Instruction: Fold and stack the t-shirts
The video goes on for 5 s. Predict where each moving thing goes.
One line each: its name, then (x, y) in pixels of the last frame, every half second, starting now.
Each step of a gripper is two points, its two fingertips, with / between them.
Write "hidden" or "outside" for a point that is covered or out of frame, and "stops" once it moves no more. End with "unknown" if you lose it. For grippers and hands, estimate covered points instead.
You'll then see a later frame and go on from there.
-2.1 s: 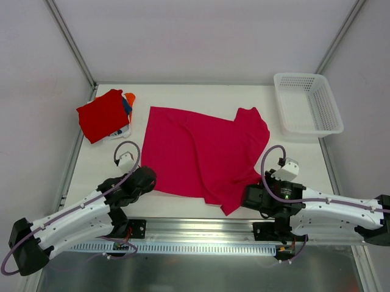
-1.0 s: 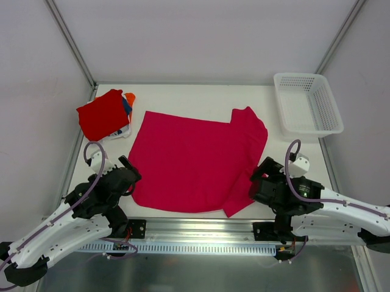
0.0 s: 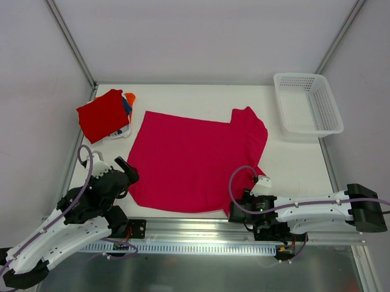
crimson t-shirt: (197, 162) (197, 162) (197, 162) (198, 161) (199, 159) (200, 155) (201, 151) (202, 146) stops
robot's left gripper: (116, 181)/(135, 169) (116, 181)/(136, 170) (117, 182)/(136, 171) (118, 183)/(137, 172) (119, 183)/(139, 172) (119, 183)/(139, 173) (119, 183)/(140, 173) (125, 172)/(146, 164) (150, 124)/(168, 118) (154, 126)/(172, 120) (153, 122)/(170, 118)
robot's right gripper: (242, 205)/(251, 207) (234, 184)/(245, 186) (251, 155)/(251, 155) (241, 142)/(241, 142) (246, 134)/(246, 134) (243, 121)/(243, 121) (231, 98)/(240, 105) (243, 76)/(259, 86) (244, 145)/(263, 151) (250, 155)/(268, 160) (258, 159)/(277, 165)

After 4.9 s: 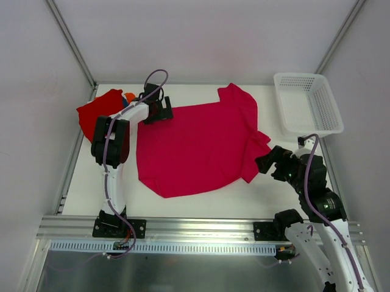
crimson t-shirt: (202, 145) (197, 141) (192, 135) (192, 135) (192, 135) (192, 135) (192, 135) (194, 135) (197, 137) stops
robot's left gripper: (153, 123)/(170, 119) (149, 116)/(166, 111) (149, 101)/(165, 94) (140, 87)/(160, 80) (136, 151)/(156, 146) (138, 162)/(157, 157) (137, 162)/(156, 156) (137, 163)/(157, 157) (138, 165)/(157, 159) stops
robot's right gripper: (257, 159)/(276, 164) (259, 159)/(279, 164) (256, 156)/(276, 162) (249, 174)/(266, 183) (246, 168)/(256, 173) (242, 159)/(250, 163) (247, 163)/(247, 163) (253, 163)/(253, 163) (248, 165)/(267, 173) (249, 182)/(268, 190) (236, 190)/(253, 197)

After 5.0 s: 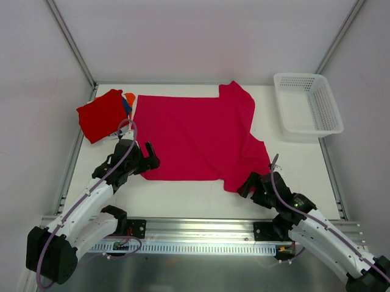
crimson t-shirt: (199, 138) (199, 139) (199, 140) (199, 140) (199, 141) (200, 141) (201, 141) (202, 139) (201, 134) (200, 130) (200, 128)
robot's left gripper: (140, 166)/(159, 161) (140, 167)/(159, 161) (135, 177)/(155, 169) (133, 180)/(149, 171) (140, 175)/(145, 172) (142, 173)/(145, 172) (145, 170)/(145, 170) (141, 161)/(141, 161) (137, 153)/(138, 153) (140, 140)/(140, 140) (136, 135)/(137, 135)
robot's right gripper: (238, 191)/(255, 198) (235, 185)/(247, 190) (247, 190)/(248, 190) (249, 191)/(249, 191) (250, 191)/(250, 191) (250, 191)/(250, 191) (250, 191)/(251, 192) (254, 187)/(254, 188) (249, 172)/(250, 172) (243, 145)/(244, 145) (237, 128)/(238, 128)

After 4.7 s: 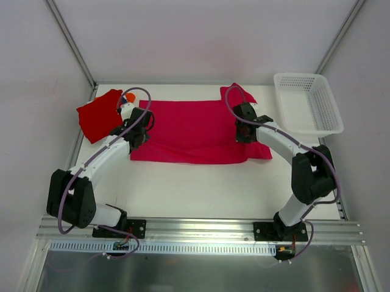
robot's left gripper: (139, 138)/(139, 138) (138, 134)/(138, 134) (130, 138)/(148, 130) (121, 122)/(141, 111) (136, 149)/(155, 141) (143, 141)/(162, 134) (145, 144)/(163, 138) (141, 146)/(160, 140) (138, 121)/(158, 114) (142, 127)/(161, 121) (142, 128)/(162, 122)
robot's right gripper: (242, 140)/(243, 140) (236, 127)/(236, 127) (232, 129)/(251, 131) (237, 116)/(259, 119) (244, 154)/(244, 154) (248, 139)/(248, 139) (259, 146)/(259, 146) (286, 151)/(286, 151) (258, 87)/(276, 95) (239, 85)/(252, 94) (243, 85)/(257, 91)

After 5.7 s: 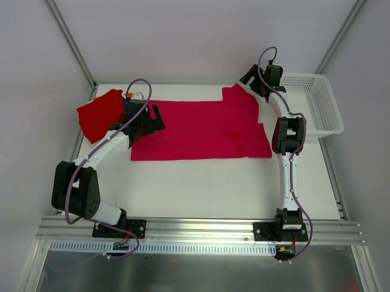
robot's left gripper: (145, 130)/(164, 124) (144, 128)/(163, 122) (143, 129)/(162, 123) (134, 113)/(152, 106) (140, 103)/(153, 95) (140, 102)/(151, 92) (142, 100)/(151, 92) (144, 101)/(152, 94) (145, 105)/(147, 102) (146, 105)/(146, 105) (144, 95)/(144, 95)
robot's right gripper: (241, 81)/(253, 89) (235, 85)/(245, 94) (240, 96)/(240, 96) (241, 99)/(241, 99) (240, 101)/(240, 101) (239, 102)/(239, 102) (239, 102)/(239, 102) (240, 102)/(240, 102) (242, 105)/(242, 105) (242, 105)/(242, 105) (243, 98)/(243, 98)

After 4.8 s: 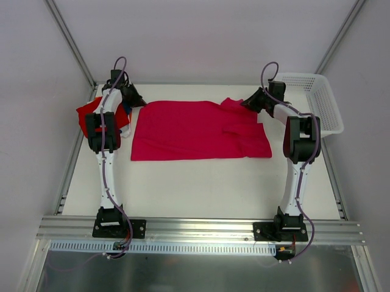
crimson t-shirt: (200, 130) (199, 127) (200, 131) (200, 140) (198, 142) (198, 142) (198, 142) (204, 142) (199, 138) (181, 122) (185, 121)
robot's left gripper: (145, 104)/(146, 104) (143, 90)/(143, 90) (144, 108)/(145, 108) (135, 123)/(135, 123) (122, 140)/(136, 134) (124, 130)/(143, 121) (221, 127)/(235, 129) (240, 148)/(252, 152) (234, 137)/(249, 143) (191, 96)/(208, 95) (187, 78)/(205, 78)
robot's right gripper: (242, 104)/(242, 104) (243, 96)/(243, 96) (248, 102)/(248, 102) (251, 125)/(251, 125) (244, 130)/(258, 139) (250, 128)/(267, 137) (266, 151)/(283, 158) (266, 176)/(282, 182) (270, 180)/(286, 187) (269, 183)/(286, 191) (257, 175)/(270, 183)

